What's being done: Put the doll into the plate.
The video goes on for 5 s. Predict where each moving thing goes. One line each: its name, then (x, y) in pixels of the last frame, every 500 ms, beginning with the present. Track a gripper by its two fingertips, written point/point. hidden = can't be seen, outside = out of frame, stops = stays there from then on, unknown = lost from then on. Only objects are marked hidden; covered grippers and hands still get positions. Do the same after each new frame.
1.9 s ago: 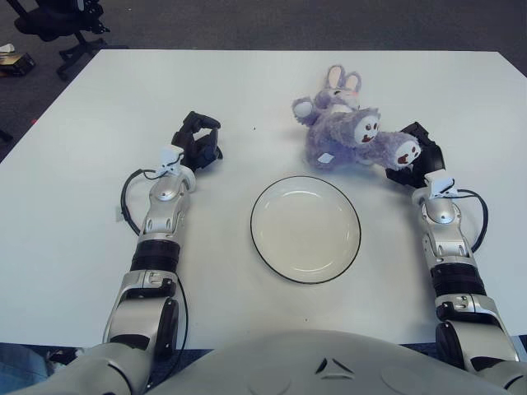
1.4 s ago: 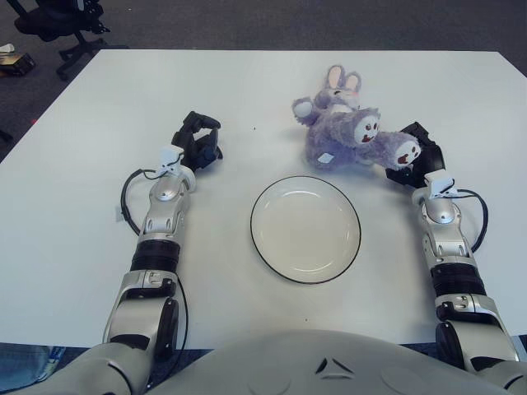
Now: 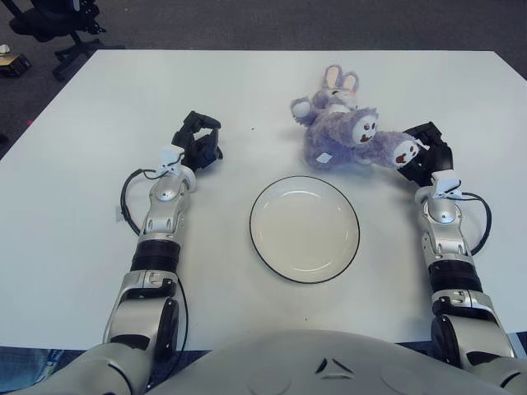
right gripper: (398, 165)/(402, 132) (404, 160)/(404, 126) (413, 149)/(413, 121) (417, 146)/(422, 113) (408, 165)/(415, 108) (399, 184)/(400, 115) (390, 198)/(387, 124) (384, 200)/(382, 126) (376, 193)/(381, 125) (367, 179)/(382, 123) (358, 169)/(376, 125)

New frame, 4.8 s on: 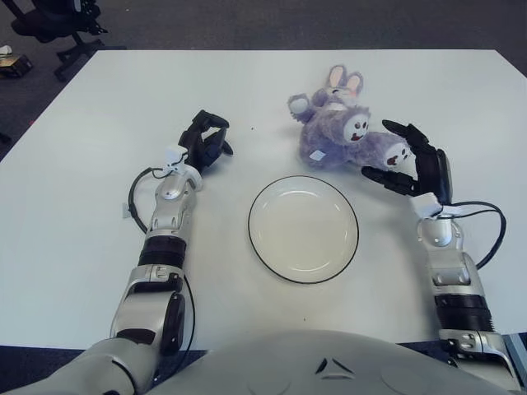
purple plush rabbit: (342, 128) (338, 125) (334, 123) (332, 122) (330, 122) (324, 123) (315, 121) stops
right gripper: (361, 170)/(382, 122) (353, 160)/(372, 121) (348, 152)/(368, 117) (349, 147)/(371, 115) (352, 145)/(375, 114) (353, 143)/(368, 114) (347, 139)/(356, 113) (345, 138)/(352, 111) (345, 138)/(352, 109) (340, 144)/(349, 108) (334, 157)/(348, 110)

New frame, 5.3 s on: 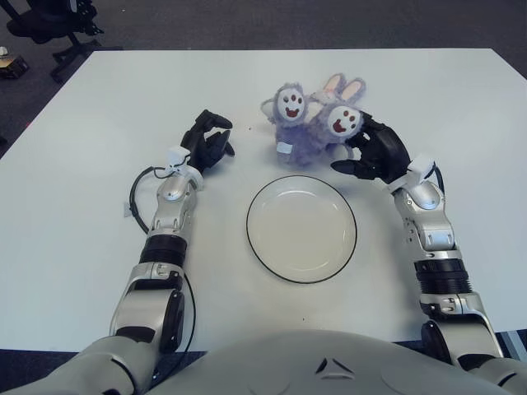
purple plush rabbit: (314, 123) (306, 121) (299, 120) (297, 119) (305, 123) (305, 121) (304, 120) (307, 123) (307, 127) (301, 130) (301, 132)
right gripper: (331, 165)/(348, 111) (326, 171)/(339, 109) (318, 171)/(329, 105) (309, 167)/(324, 101) (303, 158)/(317, 92) (302, 147)/(314, 79) (300, 147)/(312, 79) (298, 152)/(305, 83) (297, 155)/(294, 90) (299, 152)/(284, 96) (301, 145)/(289, 106)

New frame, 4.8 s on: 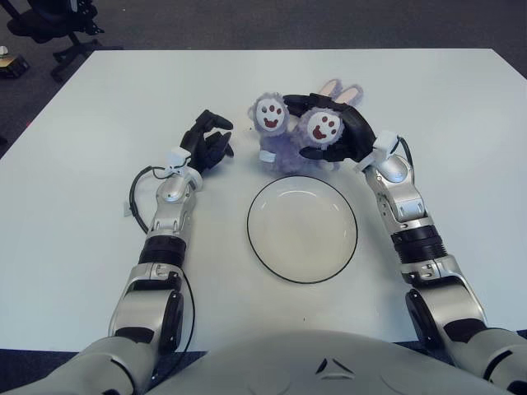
purple plush rabbit: (300, 131) (304, 134) (315, 136) (329, 139) (335, 139) (333, 137) (333, 135) (333, 132) (333, 132) (333, 134) (333, 138)
white plate with dark rim: (302, 230) (303, 230) (309, 237) (317, 250) (318, 257) stops
left gripper: (230, 132)/(232, 127) (231, 133)/(233, 128) (231, 134)/(233, 128) (232, 134)/(233, 126) (235, 137)/(234, 123) (240, 143)/(239, 122) (247, 149)/(248, 119) (254, 155)/(257, 117) (261, 151)/(273, 103) (268, 146)/(288, 91) (274, 142)/(296, 80)
right gripper: (299, 151)/(282, 98) (305, 138)/(300, 113) (322, 137)/(321, 108) (352, 125)/(340, 100) (365, 107)/(341, 97) (368, 98)/(337, 93) (373, 89)/(333, 90) (378, 79)/(329, 86) (381, 78)/(329, 86) (383, 78)/(329, 87) (384, 75)/(324, 85)

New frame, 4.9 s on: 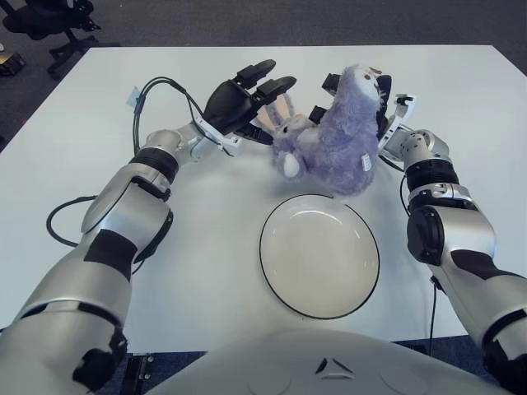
purple plush rabbit: (333, 137) (333, 139) (334, 141) (336, 143) (336, 145) (336, 147) (335, 148) (335, 148) (334, 148) (335, 148) (341, 146)
left gripper: (273, 142)/(296, 80) (277, 145)/(301, 81) (279, 156)/(304, 95) (281, 171)/(306, 115) (274, 184)/(306, 131) (267, 180)/(310, 137) (261, 174)/(315, 141) (268, 169)/(319, 137) (273, 168)/(319, 134) (278, 172)/(322, 135) (282, 183)/(328, 134)
right gripper: (385, 76)/(324, 85) (383, 73)/(322, 85) (382, 71)/(320, 83) (381, 68)/(318, 82) (379, 68)/(316, 81) (378, 69)/(317, 81) (377, 70)/(318, 82) (379, 72)/(320, 82) (380, 73)/(321, 81) (385, 73)/(325, 80) (396, 71)/(334, 75)

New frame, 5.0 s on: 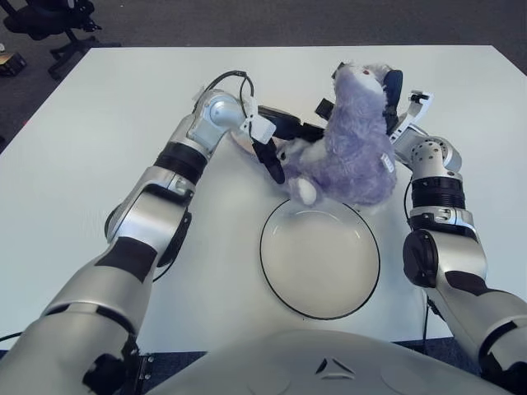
purple plush rabbit: (341, 146) (344, 144) (348, 144) (349, 143) (350, 141) (350, 141) (350, 141) (346, 139) (336, 136) (329, 134) (324, 132)
left gripper: (282, 183)/(328, 134) (282, 186)/(327, 135) (280, 187)/(329, 136) (285, 185)/(329, 136) (294, 181)/(329, 134) (299, 180)/(327, 133) (302, 181)/(325, 133) (299, 179)/(320, 131) (290, 170)/(308, 124) (278, 163)/(295, 118) (265, 156)/(283, 112)
right gripper: (395, 71)/(333, 76) (402, 69)/(340, 70) (408, 68)/(344, 67) (412, 66)/(348, 65) (416, 65)/(351, 64) (418, 64)/(353, 62) (420, 63)/(355, 60) (422, 63)/(357, 59) (420, 63)/(361, 58) (408, 64)/(360, 60) (389, 71)/(356, 70)

